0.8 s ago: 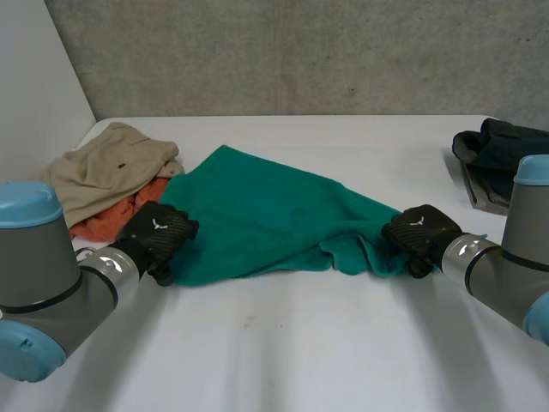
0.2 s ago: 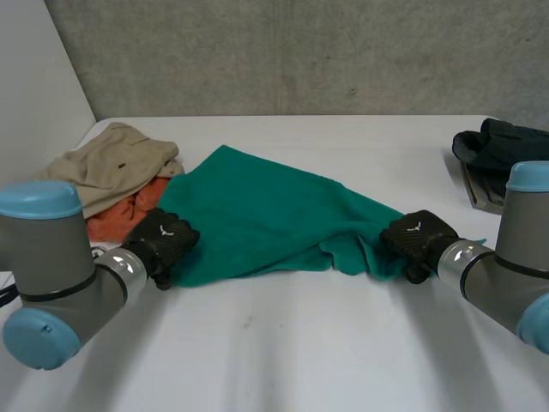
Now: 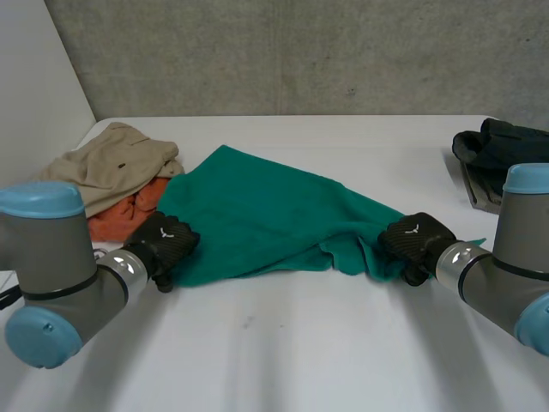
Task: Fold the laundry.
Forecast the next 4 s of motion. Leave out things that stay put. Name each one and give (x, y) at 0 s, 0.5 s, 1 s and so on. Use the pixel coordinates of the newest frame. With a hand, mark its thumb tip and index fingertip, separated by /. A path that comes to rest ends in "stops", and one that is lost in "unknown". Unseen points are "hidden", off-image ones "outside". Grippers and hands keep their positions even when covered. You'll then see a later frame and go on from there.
green towel: (276, 225) (291, 222) (300, 219) (305, 217) (297, 242) (298, 224) (300, 206) stops
left black-gloved robot hand: (169, 286)/(183, 262) (176, 260)/(189, 242) (178, 236)/(190, 219) (175, 231)/(186, 215) (180, 285)/(192, 270) (186, 272)/(197, 257) (192, 258)/(201, 244) (168, 257)/(178, 242) (140, 258)/(150, 243)
right black-gloved robot hand: (407, 278)/(391, 259) (418, 253)/(394, 216) (395, 262)/(355, 218) (379, 283)/(349, 267) (471, 290)/(449, 273) (460, 273)/(442, 256) (449, 255)/(434, 238) (455, 253)/(442, 236) (464, 254)/(451, 238)

